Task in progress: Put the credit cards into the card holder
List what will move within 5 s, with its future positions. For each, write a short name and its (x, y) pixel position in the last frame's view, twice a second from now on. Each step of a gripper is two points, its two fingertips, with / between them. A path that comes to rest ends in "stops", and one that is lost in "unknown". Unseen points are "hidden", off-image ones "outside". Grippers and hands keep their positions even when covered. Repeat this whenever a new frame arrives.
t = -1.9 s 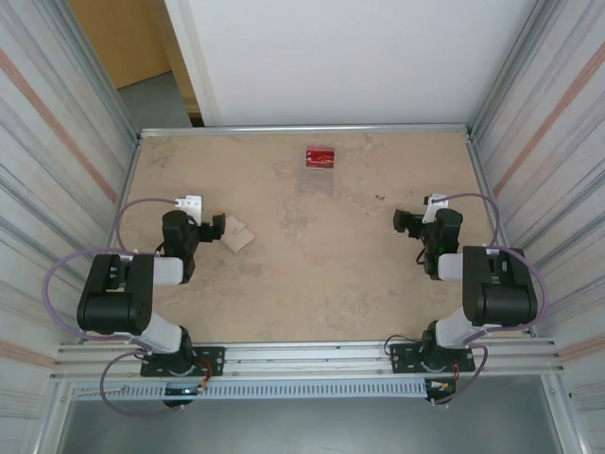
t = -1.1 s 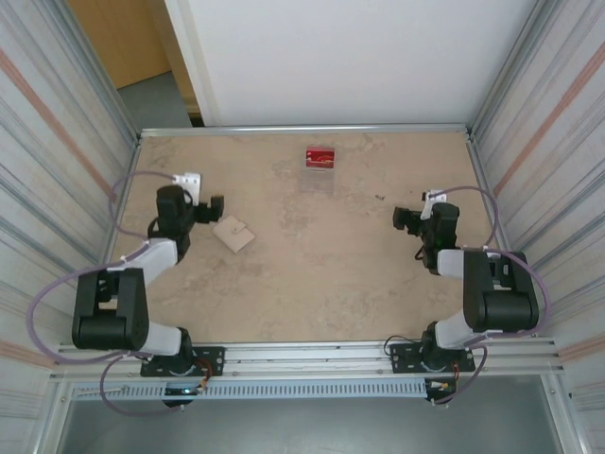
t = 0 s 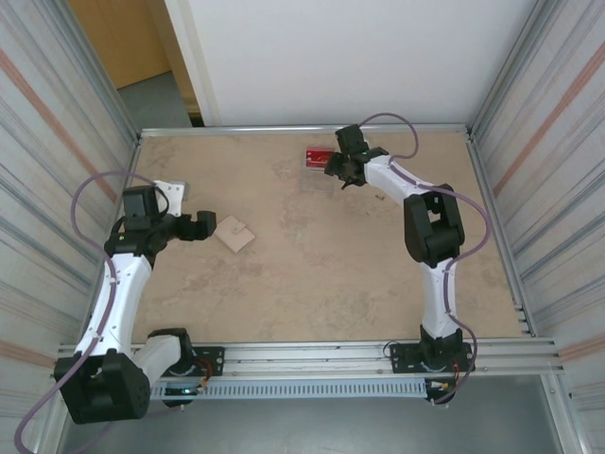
clear stand with red cards: (319, 170) (319, 170) (319, 170) (319, 170) (325, 176) (337, 190) (352, 210) (366, 230) (372, 239) stops
robot's left gripper: (180, 214)/(212, 218) (181, 214)/(213, 217) (182, 214)/(213, 217) (182, 215)/(214, 219) (183, 215)/(214, 219) (187, 216)/(217, 219) (205, 233)/(230, 225) (209, 250)/(223, 233) (217, 245)/(227, 231) (221, 242)/(227, 233) (228, 234)/(229, 232)
robot's right gripper: (333, 168)/(351, 174) (334, 160)/(344, 164) (334, 162)/(340, 164) (331, 165)/(337, 167) (337, 168)/(338, 168) (370, 207)/(370, 207) (387, 244)/(387, 244) (385, 242)/(391, 249) (387, 239)/(410, 252) (395, 235)/(429, 246) (394, 237)/(429, 243)

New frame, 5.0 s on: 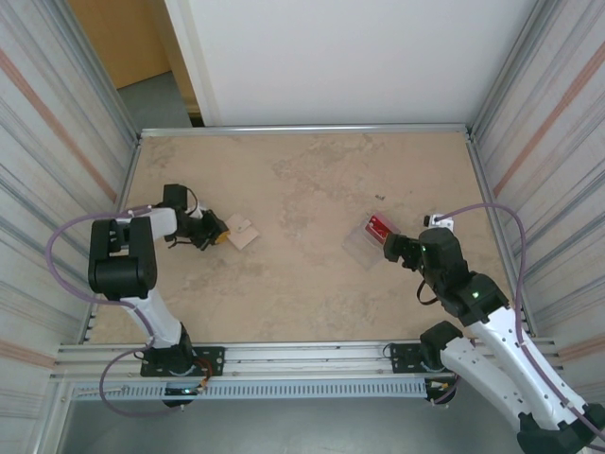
beige card holder: (239, 232) (249, 217) (252, 224) (257, 228) (257, 232) (257, 236) (257, 236) (257, 237) (268, 243) (282, 251) (294, 258)
robot's left gripper: (228, 234)/(229, 233) (237, 216)/(238, 215) (241, 221)/(241, 221) (246, 225)/(247, 225) (251, 229)/(251, 229) (252, 230)/(252, 230) (253, 229)/(253, 229) (254, 230)/(254, 230) (259, 232)/(259, 233) (272, 242)/(272, 242) (287, 254)/(287, 254)
robot's right gripper: (394, 237)/(429, 243) (364, 233)/(397, 232) (304, 228)/(329, 223) (273, 228)/(291, 227) (262, 228)/(274, 230) (260, 233)/(271, 236) (265, 230)/(268, 231) (269, 230)/(269, 230) (290, 232)/(290, 232) (306, 234)/(322, 237) (313, 256)/(321, 256)

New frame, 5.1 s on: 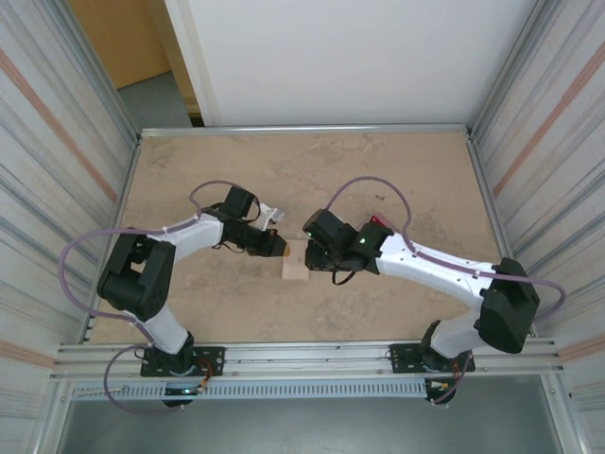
robot's left gripper: (288, 253)/(289, 253) (274, 249)/(287, 250) (256, 229)/(277, 241) (256, 232)/(276, 248) (259, 235)/(278, 251) (267, 239)/(283, 260) (268, 240)/(284, 263) (273, 246)/(287, 273) (283, 248)/(294, 279) (283, 250)/(293, 281) (273, 241)/(287, 268)
robot's right gripper: (311, 258)/(318, 258) (307, 258)/(311, 258) (303, 255)/(303, 255) (309, 254)/(309, 254) (325, 262)/(325, 262) (329, 263)/(329, 263) (323, 262)/(324, 262) stops

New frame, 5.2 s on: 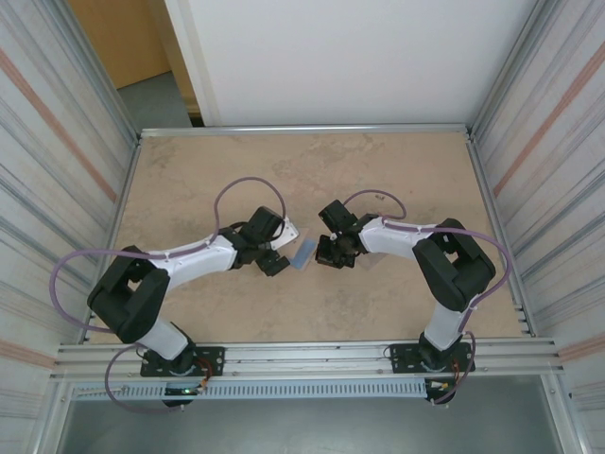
robot's left gripper: (264, 234)/(281, 260) (252, 225)/(274, 248) (245, 223)/(268, 245) (250, 231)/(262, 243) (257, 244)/(266, 256) (272, 233)/(274, 235) (279, 234)/(280, 234) (275, 246)/(275, 246) (273, 262)/(273, 262) (273, 258)/(273, 258) (285, 247)/(285, 247)

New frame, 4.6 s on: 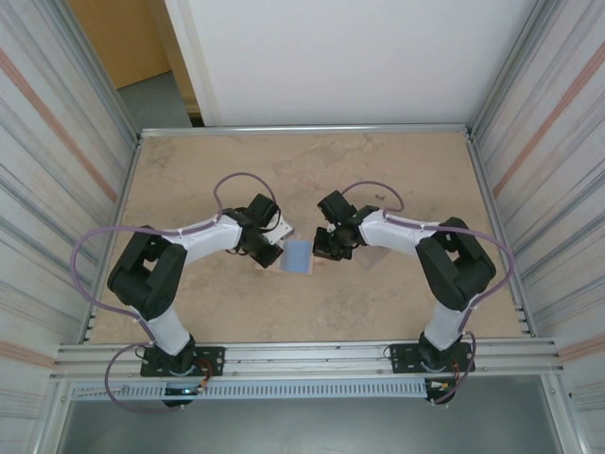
robot's left gripper: (273, 258)/(273, 258) (287, 246)/(288, 247) (294, 261)/(294, 261) (290, 260)/(290, 261) (287, 259)/(287, 259) (287, 259)/(287, 259) (287, 258)/(287, 258) (285, 255)/(285, 255) (263, 250)/(263, 250) stops
robot's right gripper: (318, 254)/(318, 254) (320, 256)/(320, 256) (320, 256)/(320, 256) (320, 256)/(320, 256) (314, 254)/(314, 254) (301, 248)/(301, 248) (302, 251)/(302, 251) (301, 252)/(301, 252) (298, 253)/(298, 253) (290, 251)/(290, 251) (278, 247)/(278, 247)

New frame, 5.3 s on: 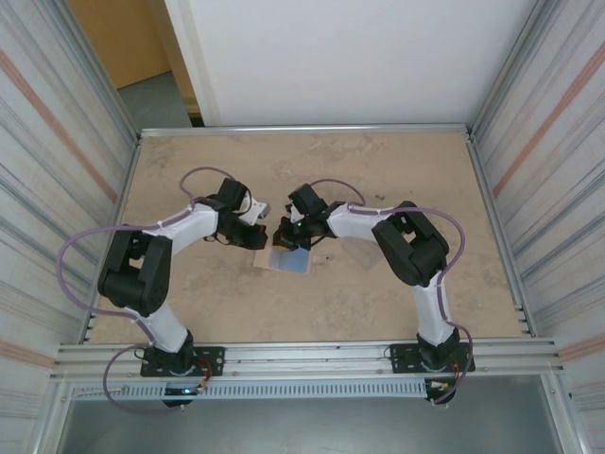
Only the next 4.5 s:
robot's left gripper: (265, 245)/(265, 245) (267, 258)/(267, 258) (273, 263)/(273, 263) (273, 264)/(273, 264) (272, 264)/(272, 264) (264, 253)/(265, 253) (250, 239)/(253, 239) (257, 240)/(264, 242) (285, 214)/(303, 234) (328, 226)/(344, 252)
robot's right gripper: (274, 245)/(274, 245) (273, 246)/(273, 246) (273, 246)/(273, 246) (272, 244)/(272, 244) (287, 234)/(287, 234) (276, 246)/(276, 246) (267, 247)/(267, 247) (285, 227)/(287, 228) (349, 207)/(373, 210) (380, 212)/(405, 218)

